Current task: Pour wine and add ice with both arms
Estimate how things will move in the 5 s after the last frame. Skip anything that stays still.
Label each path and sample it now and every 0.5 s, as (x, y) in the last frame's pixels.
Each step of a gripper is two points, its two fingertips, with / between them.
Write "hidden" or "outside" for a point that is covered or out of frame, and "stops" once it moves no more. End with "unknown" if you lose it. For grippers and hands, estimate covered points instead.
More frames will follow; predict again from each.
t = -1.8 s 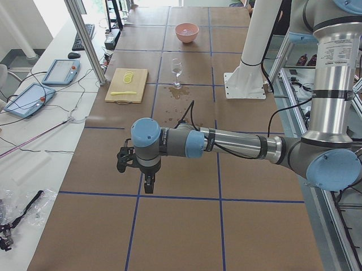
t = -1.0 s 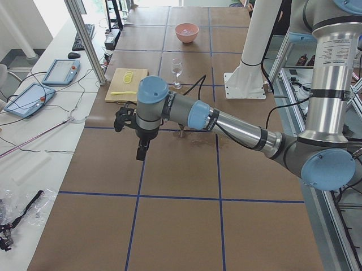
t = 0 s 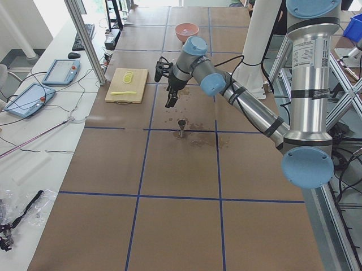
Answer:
robot's left gripper: (168, 107)/(169, 92) (179, 117)/(179, 102) (190, 119)/(189, 106) (197, 124)/(194, 112) (192, 129)/(189, 117) (188, 132)/(186, 120) (185, 133)/(183, 121) (181, 135)/(179, 125) (180, 135)/(178, 126) (179, 133)/(178, 130) (178, 128)/(177, 125)
robot's right gripper: (173, 1)/outside (173, 1)/outside outside (171, 5)/(173, 2) (173, 10)/(176, 6) (175, 15)/(178, 11) (176, 17)/(179, 13) stops

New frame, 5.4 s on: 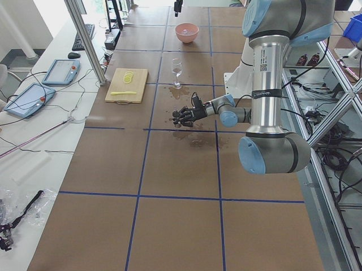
steel jigger: (176, 119) (168, 102) (164, 91) (163, 82) (165, 73) (169, 67) (173, 65) (176, 64) (177, 63) stops
robot's left gripper: (173, 123)/(172, 120) (164, 107)/(163, 105) (159, 93)/(159, 91) (159, 86)/(159, 83) (162, 76)/(162, 74) (166, 70)/(166, 68) (171, 69)/(171, 68) (173, 69)/(174, 67) (172, 65)/(173, 65) stops
robot's right gripper: (177, 19)/(181, 15) (179, 19)/(182, 15) (183, 21)/(185, 17) (185, 24)/(187, 20) (185, 27)/(187, 22) stops

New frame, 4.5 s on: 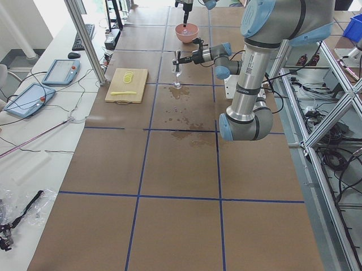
steel jigger: (178, 62) (177, 61) (177, 61) (177, 61) (176, 61) (176, 62) (176, 62) (175, 62) (175, 64) (174, 67) (173, 70)
robot's left gripper: (173, 64)/(174, 64) (173, 64)/(174, 64) (172, 63)/(174, 64) (172, 63)/(173, 65) (172, 63)/(173, 65) (172, 62)/(173, 65) (172, 63)/(173, 65) (172, 63)/(173, 65) (171, 62)/(172, 65) (170, 63)/(171, 65) (169, 69)/(170, 71)

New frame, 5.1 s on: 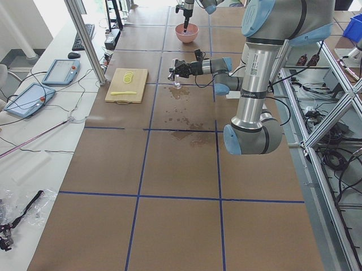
steel jigger: (173, 71) (173, 81) (173, 89) (174, 93) (175, 97) (175, 104) (175, 110) (175, 117) (176, 121) (177, 124) (178, 124)
robot's left gripper: (169, 70)/(170, 72) (169, 80)/(170, 82) (169, 89)/(170, 91) (169, 94)/(170, 95) (170, 98)/(171, 98) (171, 104)/(172, 103) (170, 113)/(171, 111) (171, 120)/(172, 118) (173, 124)/(173, 122) stops
robot's right gripper: (186, 34)/(187, 29) (186, 35)/(187, 30) (185, 35)/(186, 32) (185, 34)/(186, 33) (184, 32)/(185, 30) (182, 28)/(183, 27) (182, 24)/(182, 23) (181, 23)/(182, 22) (180, 22)/(181, 22) (179, 22)/(179, 21) (177, 21)/(177, 21)

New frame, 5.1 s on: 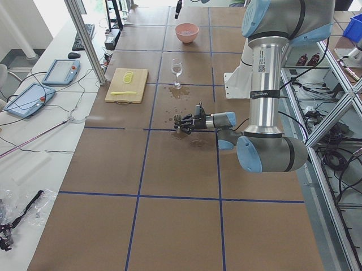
robot's left gripper: (174, 127)/(175, 124) (175, 127)/(175, 124) (175, 127)/(176, 125) (175, 128)/(176, 124) (177, 131)/(180, 120) (180, 132)/(183, 120) (186, 132)/(190, 120) (194, 130)/(198, 118) (196, 132)/(199, 120) stops
robot's right gripper: (177, 21)/(177, 21) (176, 22)/(176, 22) (177, 25)/(177, 25) (177, 26)/(177, 26) (177, 27)/(178, 27) (177, 28)/(177, 28) (178, 31)/(178, 31) (178, 37)/(178, 37) (179, 50)/(179, 49) (177, 59)/(177, 58) (176, 61)/(176, 60)

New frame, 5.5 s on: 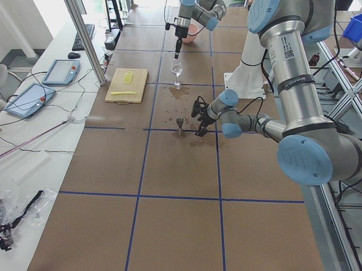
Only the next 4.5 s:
robot's left gripper: (196, 134)/(199, 121) (194, 134)/(197, 120) (183, 136)/(189, 123) (166, 138)/(173, 125) (141, 138)/(150, 125) (127, 155)/(136, 139) (137, 176)/(144, 158) (144, 184)/(150, 165) (149, 187)/(154, 168) (151, 190)/(155, 170)
robot's right gripper: (176, 60)/(177, 59) (177, 57)/(178, 54) (172, 51)/(173, 47) (166, 41)/(165, 34) (166, 30)/(164, 24) (168, 19)/(166, 14) (172, 10)/(172, 5) (177, 7)/(177, 4) stops

